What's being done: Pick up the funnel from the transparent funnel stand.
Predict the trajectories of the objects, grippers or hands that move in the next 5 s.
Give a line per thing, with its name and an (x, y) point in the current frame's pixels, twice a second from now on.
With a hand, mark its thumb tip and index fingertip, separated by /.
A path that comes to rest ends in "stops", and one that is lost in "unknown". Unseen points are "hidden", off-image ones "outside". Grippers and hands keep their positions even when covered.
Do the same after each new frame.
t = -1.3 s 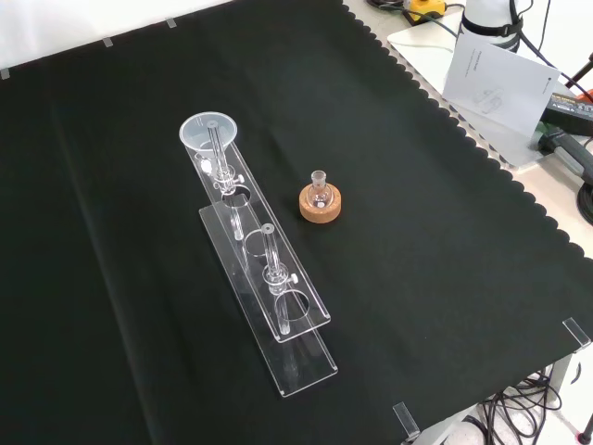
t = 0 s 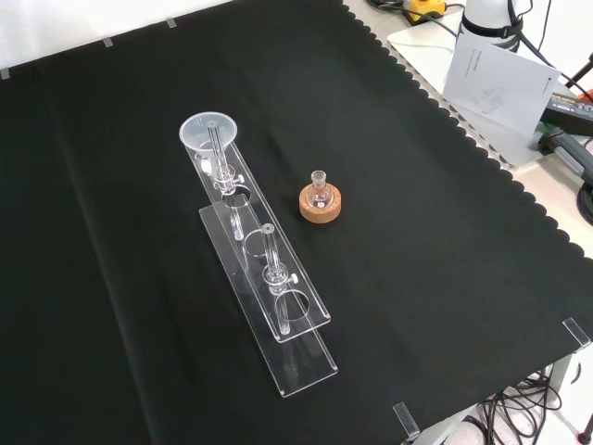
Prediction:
translucent plastic funnel: (208, 138) (208, 138) (208, 138) (208, 138) (208, 138) (208, 138) (208, 138) (208, 138) (208, 138) (211, 136) (214, 127)
five-fingered robot hand: outside outside (251, 10)/(176, 0) (254, 57)/(171, 36) (258, 88)/(170, 71) (258, 122)/(168, 111) (260, 134)/(167, 128) (259, 144)/(165, 143) (254, 152)/(163, 153) (251, 151)/(167, 149) (247, 143)/(171, 135)

